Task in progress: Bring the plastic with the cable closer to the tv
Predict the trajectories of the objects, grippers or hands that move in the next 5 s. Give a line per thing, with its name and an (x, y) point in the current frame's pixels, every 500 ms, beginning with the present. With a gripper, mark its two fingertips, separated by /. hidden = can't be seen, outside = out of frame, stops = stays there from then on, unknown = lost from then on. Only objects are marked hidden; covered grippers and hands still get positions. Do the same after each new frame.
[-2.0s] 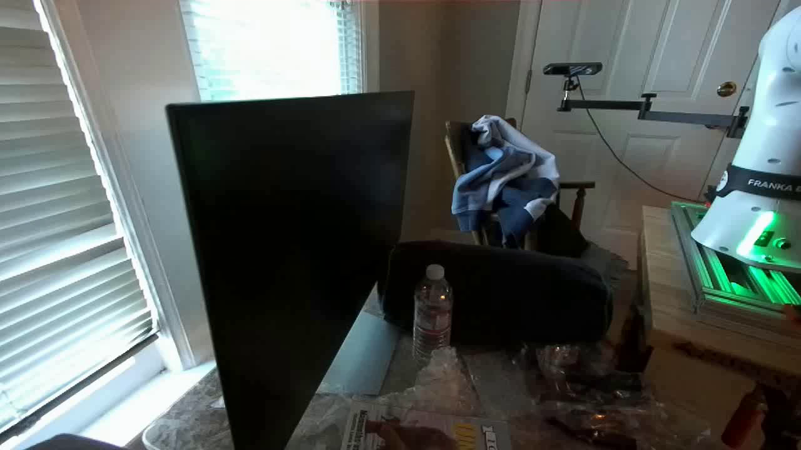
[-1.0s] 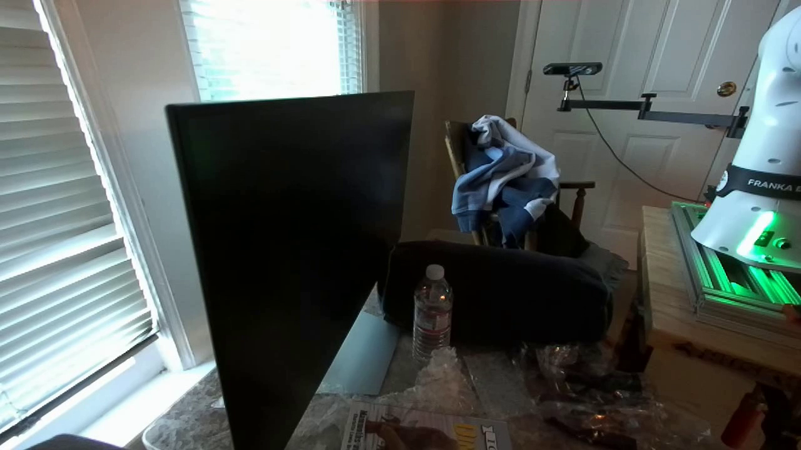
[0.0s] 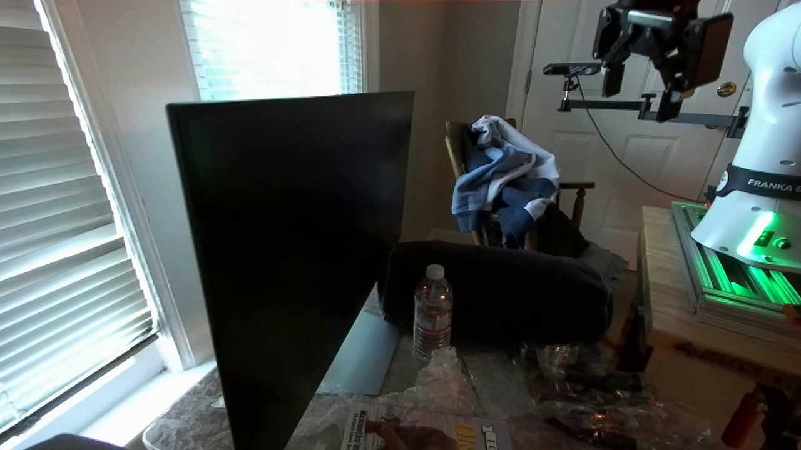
gripper: (609, 94)/(658, 117) (588, 133)/(635, 166) (582, 156)/(631, 189) (575, 227)/(628, 269) (573, 277)/(616, 330) (568, 303)/(607, 360) (562, 325)/(600, 384) (560, 358)/(599, 422) (549, 368)/(582, 431) (542, 381)/(570, 437) (545, 403)/(555, 426)

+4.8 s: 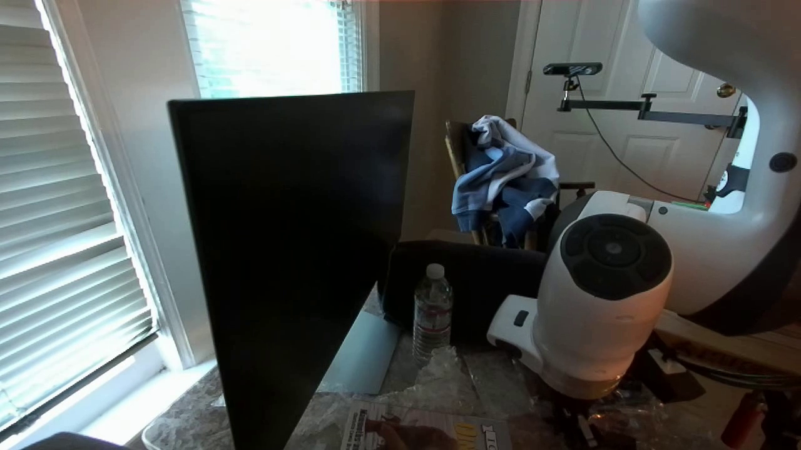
clear plastic bag with black cable: (616, 431) (616, 435) (605, 442) (585, 440) (560, 431) (534, 423) (512, 413) (506, 418) (506, 427) (506, 431) (512, 434)
gripper: (542, 393)/(560, 429) (548, 419)/(549, 421) (544, 424)/(544, 424) (553, 430)/(553, 431) (534, 424)/(534, 425) (498, 392)/(498, 392) (489, 377)/(489, 378) (493, 383)/(492, 384) (504, 398)/(504, 398) (513, 401)/(505, 403) (533, 390)/(505, 411)

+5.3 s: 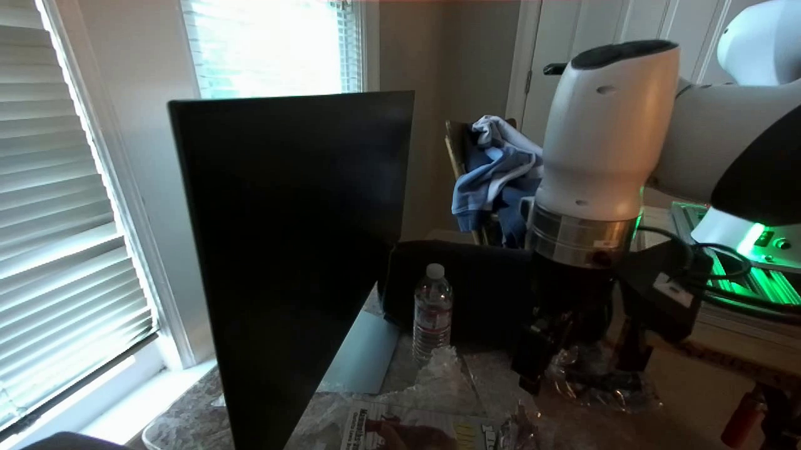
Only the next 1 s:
gripper: (558, 348)/(528, 387) (624, 292)/(633, 353) (693, 259)/(748, 329)

